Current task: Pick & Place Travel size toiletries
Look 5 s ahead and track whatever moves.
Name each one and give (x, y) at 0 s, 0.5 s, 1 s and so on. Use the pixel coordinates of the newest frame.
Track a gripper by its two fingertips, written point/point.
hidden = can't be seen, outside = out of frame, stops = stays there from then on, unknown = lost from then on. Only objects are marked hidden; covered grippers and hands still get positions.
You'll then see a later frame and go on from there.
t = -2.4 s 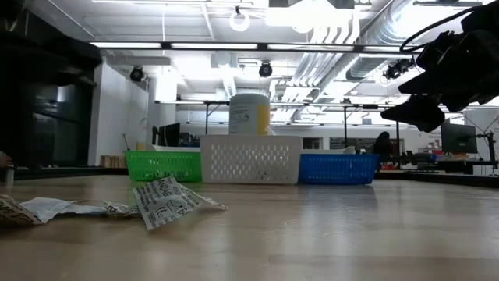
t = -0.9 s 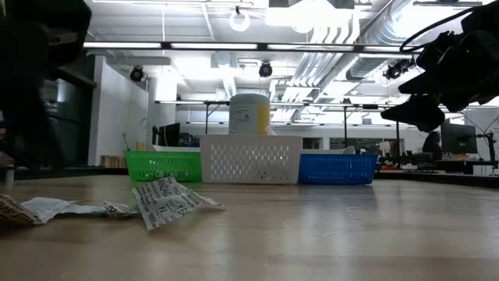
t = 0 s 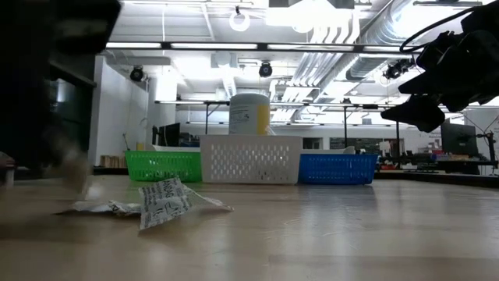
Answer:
folded printed paper wrapper: (72, 168) (178, 107) (185, 142) hidden hidden hidden hidden hidden hidden hidden hidden
long printed wrapper strip: (171, 201) (171, 201) (171, 201) (171, 201) (171, 201) (171, 201) (171, 201) (171, 201) (174, 201) (177, 201) (183, 202)
robot's left gripper: (64, 165)/(63, 165) (189, 98)/(189, 98) (191, 136)/(191, 136) (185, 133)/(186, 140) (163, 100)/(157, 109) (171, 124)/(161, 125) (172, 166)/(162, 172) (162, 187)/(151, 195) (164, 192)/(154, 201) (173, 187)/(165, 194) (173, 187)/(166, 193)

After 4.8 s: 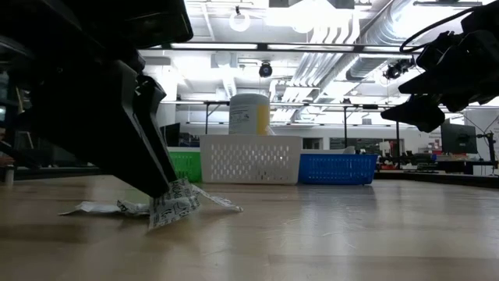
wide printed bandage wrapper: (172, 202) (174, 202) (181, 152) (177, 131) (173, 139) (173, 149) hidden hidden hidden hidden hidden
robot's left gripper: (173, 187)/(165, 194) (179, 189)/(178, 189) (191, 103)/(191, 103) (175, 121)/(175, 121) (161, 108)/(161, 108) (168, 139)/(168, 139) (172, 134)/(178, 141) (177, 124)/(184, 133) (181, 107)/(187, 117) (184, 82)/(188, 95) (179, 83)/(178, 95)

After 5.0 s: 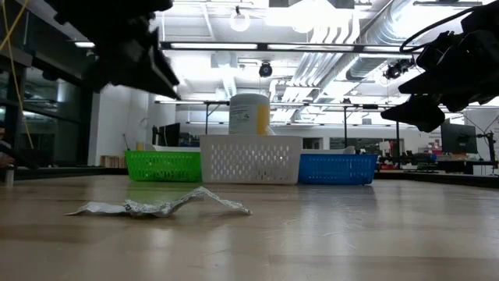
robot's left gripper: (179, 83)/(178, 95) (190, 137)/(173, 148) (211, 153)/(181, 173) (215, 148)/(182, 181) (217, 168)/(193, 211) (205, 187)/(200, 195) (205, 178)/(204, 179) (156, 155)/(107, 198) (148, 177)/(111, 213) (158, 169)/(128, 202) (154, 181)/(122, 215)

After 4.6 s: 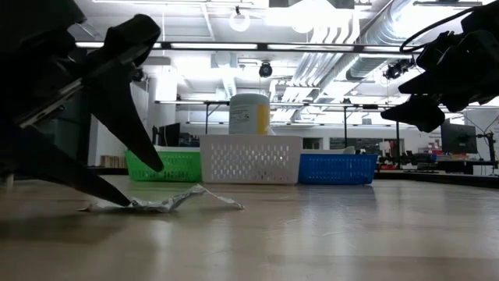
long printed wrapper strip: (182, 198) (179, 197) (187, 198) (206, 174) (225, 150) (214, 138) (184, 133) (166, 137) (166, 147) hidden hidden
white paper strip: (143, 205) (140, 205) (148, 205) (158, 205) (168, 205) stops
robot's left gripper: (159, 172)/(128, 205) (154, 182)/(121, 215) (169, 179)/(139, 212) (155, 205)/(149, 211) (176, 176)/(175, 176) (209, 103)/(209, 103) (171, 98)/(171, 98) (156, 131)/(156, 131) (163, 131)/(168, 136) (168, 108)/(169, 118) (154, 133)/(118, 145)

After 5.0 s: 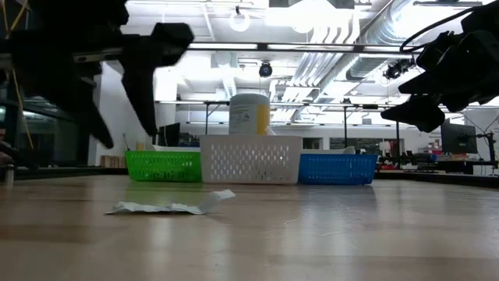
white paper strip: (172, 205) (172, 205) (172, 205) (169, 206) (167, 206) (167, 206) (167, 206) (167, 206) (175, 197) (173, 198) (148, 196)
robot's left gripper: (154, 133)/(118, 145) (229, 119)/(189, 138) (253, 143)/(202, 162) (254, 175)/(208, 189) (232, 192)/(183, 189) (228, 206)/(183, 202) (228, 216)/(187, 209) (214, 221)/(192, 216) (202, 222)/(198, 221) (201, 220)/(201, 220) (193, 192)/(193, 192)

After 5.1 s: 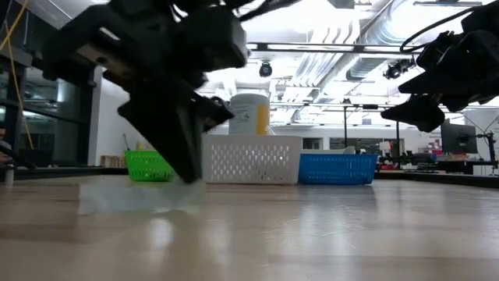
white paper strip: (142, 195) (145, 161) (149, 127) (156, 137) hidden hidden hidden hidden hidden hidden hidden
robot's left gripper: (191, 182)/(191, 182) (172, 144)/(172, 144) (162, 106)/(162, 106) (170, 126)/(170, 126) (179, 133)/(178, 142) (169, 124)/(172, 134) (149, 102)/(144, 106) (135, 90)/(121, 91) (129, 99)/(116, 97) (129, 95)/(117, 91) (129, 92)/(116, 88)

